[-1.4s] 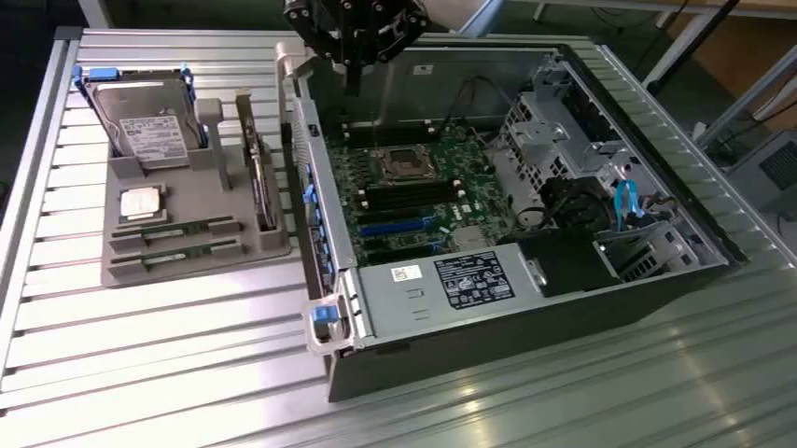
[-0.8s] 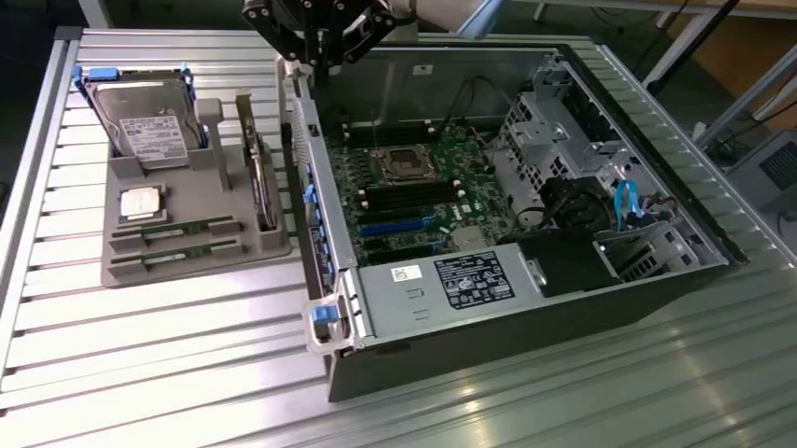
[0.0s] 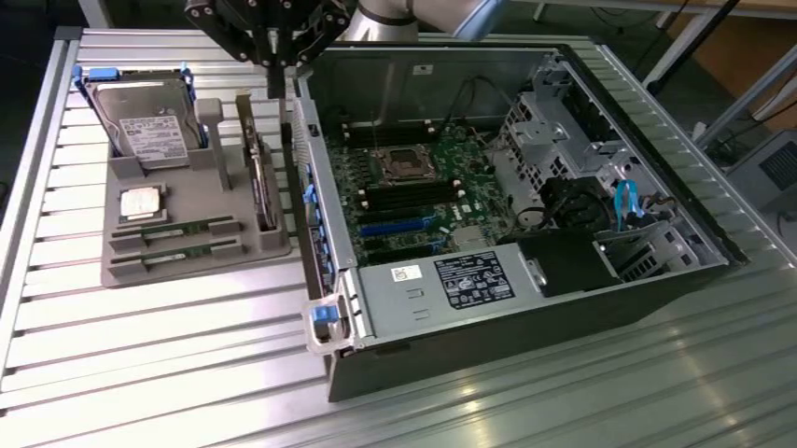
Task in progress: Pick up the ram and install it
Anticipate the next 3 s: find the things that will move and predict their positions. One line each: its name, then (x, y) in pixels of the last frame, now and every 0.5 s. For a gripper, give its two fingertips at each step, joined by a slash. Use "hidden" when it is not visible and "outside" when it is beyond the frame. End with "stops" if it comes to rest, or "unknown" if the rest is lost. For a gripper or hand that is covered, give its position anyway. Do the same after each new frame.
black robot gripper: (273, 98)/(281, 98) (237, 100)/(245, 100) (174, 102)/(183, 101) (157, 105)/(167, 103) (157, 122)/(168, 121) (156, 136)/(168, 135) (156, 142)/(167, 141)

